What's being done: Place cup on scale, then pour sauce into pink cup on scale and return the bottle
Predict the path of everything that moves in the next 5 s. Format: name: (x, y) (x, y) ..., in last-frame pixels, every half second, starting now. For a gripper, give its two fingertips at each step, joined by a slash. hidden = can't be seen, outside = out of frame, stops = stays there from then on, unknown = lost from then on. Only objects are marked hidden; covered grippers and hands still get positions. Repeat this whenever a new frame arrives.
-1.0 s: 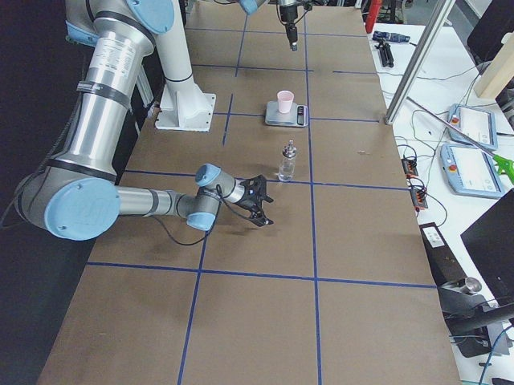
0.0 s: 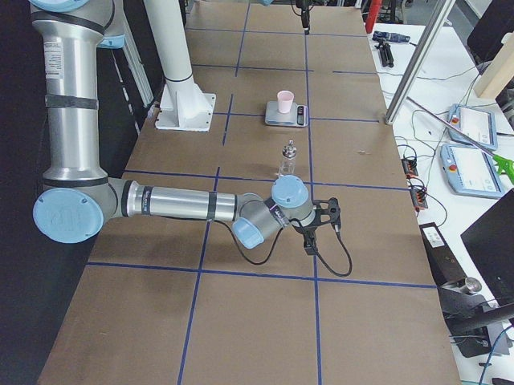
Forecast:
robot's left gripper: (311, 30)/(310, 34) (321, 9)/(319, 14) (311, 6)/(309, 11) (303, 2)/(301, 8) outside outside outside/(304, 4) outside/(302, 3) stops
robot's right gripper: (314, 225)/(317, 251) (311, 229)/(317, 256) (306, 222)/(310, 250) (296, 228)/(301, 255) (292, 229)/(299, 255) (293, 221)/(300, 246) (290, 225)/(300, 250) (290, 225)/(299, 250) (291, 222)/(301, 248) (290, 224)/(301, 249) (283, 228)/(292, 254)

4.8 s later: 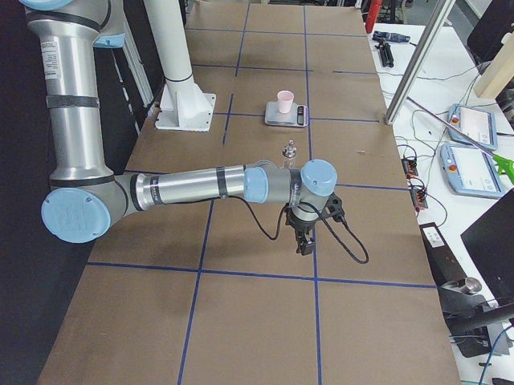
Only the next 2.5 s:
robot's right gripper: (288, 227)/(298, 252) (280, 229)/(288, 255) (278, 230)/(287, 256) (279, 229)/(287, 255) (280, 228)/(289, 254) (281, 225)/(290, 252)

